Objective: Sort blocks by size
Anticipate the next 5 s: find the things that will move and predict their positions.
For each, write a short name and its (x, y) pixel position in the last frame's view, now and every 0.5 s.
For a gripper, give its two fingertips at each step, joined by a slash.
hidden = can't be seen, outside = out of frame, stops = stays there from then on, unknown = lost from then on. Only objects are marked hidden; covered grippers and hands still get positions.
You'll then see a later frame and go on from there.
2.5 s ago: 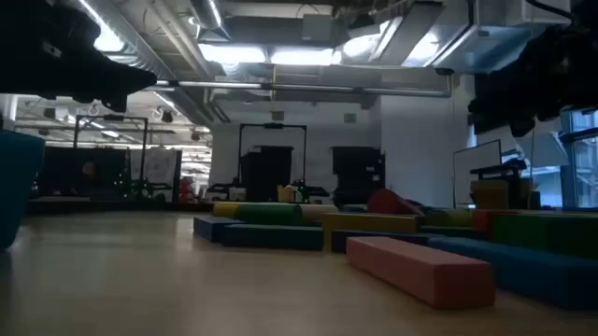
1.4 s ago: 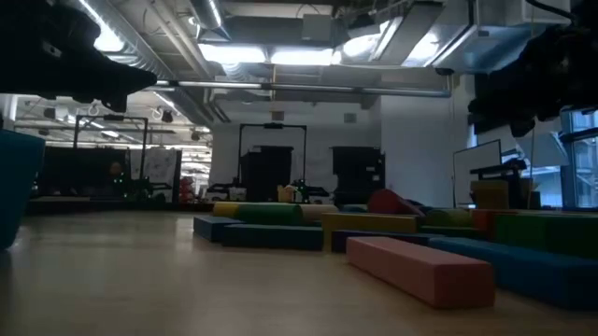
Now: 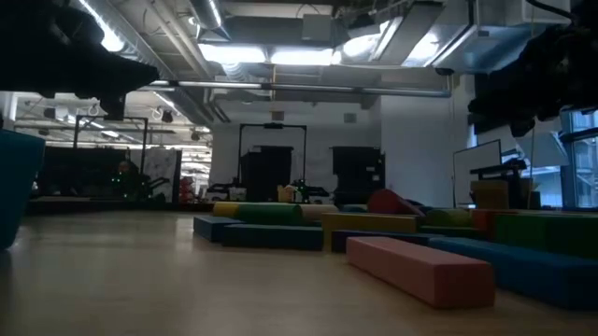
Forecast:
yellow cylinder block: (236, 212) (236, 212) (236, 212) (236, 212) (236, 212) (236, 212) (236, 212) (236, 204) (236, 192) (236, 179) (162, 118)
robot's left gripper: (159, 76)/(158, 75) (162, 41)/(157, 29) (200, 51)/(198, 41) (244, 99)/(244, 90) (254, 142)/(255, 137) (247, 169)/(246, 167) (247, 184)/(246, 182) (245, 216)/(242, 217) (244, 230)/(242, 232) (243, 201)/(240, 202) (171, 131)/(165, 123)
robot's right gripper: (475, 105)/(474, 108) (475, 97)/(472, 102) (471, 91)/(469, 103) stops

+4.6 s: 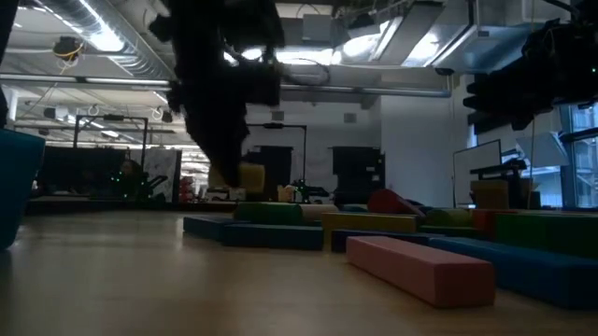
yellow cylinder block: (236, 176) (144, 104) hidden hidden hidden hidden hidden hidden hidden hidden hidden
robot's left gripper: (238, 187)/(235, 187) (139, 121)/(131, 112) outside outside outside outside outside outside outside outside (429, 92)/(437, 102)

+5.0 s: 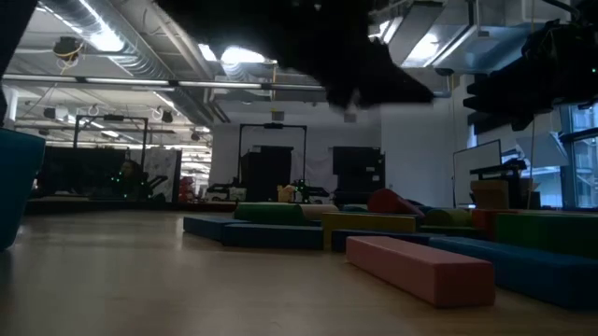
tan wooden block: (490, 195) (490, 195) (490, 195) (490, 195) (490, 195) (490, 195) (490, 195) (490, 195) (490, 195) (488, 182) (486, 160)
robot's left gripper: (429, 92)/(437, 102) (495, 126)/(514, 139) (498, 142)/(527, 140) (477, 151)/(517, 143) (472, 164)/(512, 155) (475, 175)/(516, 167) (476, 187)/(518, 180) (479, 188)/(520, 181) (475, 193)/(516, 187) (481, 194)/(506, 190) (485, 185)/(505, 183)

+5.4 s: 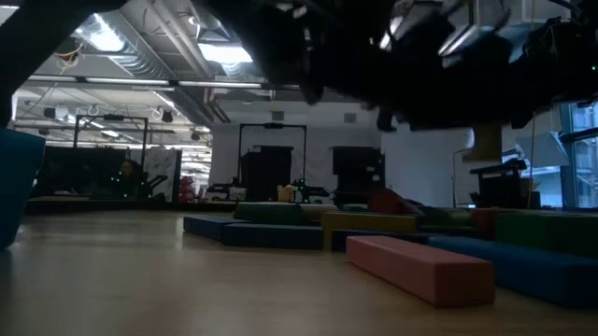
tan wooden block: (484, 142) (329, 103) (174, 63) (52, 49) hidden hidden hidden hidden hidden hidden hidden
robot's left gripper: (484, 117)/(503, 113) (402, 99)/(412, 97) (248, 70)/(247, 53) outside outside outside outside outside (96, 75)/(63, 53) (182, 70)/(173, 72) (204, 85)/(198, 87)
robot's right gripper: (472, 85)/(468, 98) (472, 85)/(468, 98) (472, 85)/(468, 98) (472, 85)/(468, 98) (474, 82)/(469, 95) (474, 78)/(468, 92) (474, 78)/(468, 92) (472, 71)/(467, 87) (441, 66)/(441, 80) (373, 80)/(381, 93) (327, 122)/(338, 131)

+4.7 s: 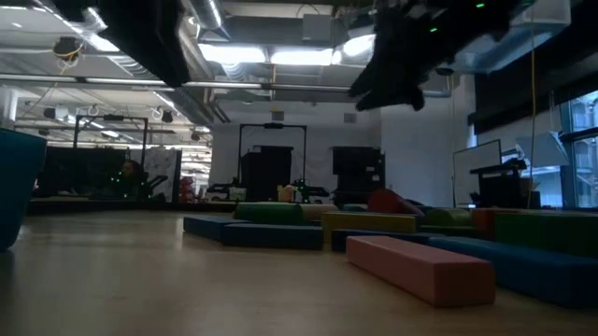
long thin dark blue block: hidden hidden hidden hidden hidden hidden hidden (327, 166) (364, 108) (439, 79) hidden
robot's left gripper: (190, 82)/(182, 87) (219, 85)/(214, 85) (248, 127)/(245, 126) (245, 149)/(242, 149) (250, 146)/(248, 145) (251, 144)/(248, 142) (251, 145)/(248, 142) (251, 145)/(248, 143) (249, 146)/(247, 144) (253, 143)/(252, 138) (272, 112)/(273, 101)
robot's right gripper: (350, 93)/(358, 106) (319, 140)/(331, 149) (305, 175)/(317, 180) (303, 188)/(316, 191) (298, 200)/(312, 202) (303, 216)/(315, 216) (309, 214)/(316, 214) (335, 155)/(340, 157) (377, 97)/(381, 102) (514, 42)/(504, 51) outside

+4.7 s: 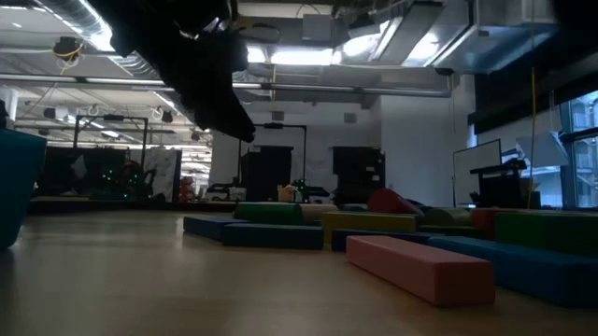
robot's left gripper: (253, 140)/(254, 133) (280, 97)/(280, 84) (284, 90)/(285, 77) (283, 91)/(285, 78) (284, 92)/(285, 79) (293, 130)/(297, 123) (280, 149)/(287, 145) (278, 153)/(287, 148) (269, 203)/(278, 205) (275, 213)/(283, 217) (265, 222)/(268, 226)
robot's right gripper: outside outside outside outside outside outside outside outside outside (471, 54)/(461, 57) (438, 89)/(432, 93)

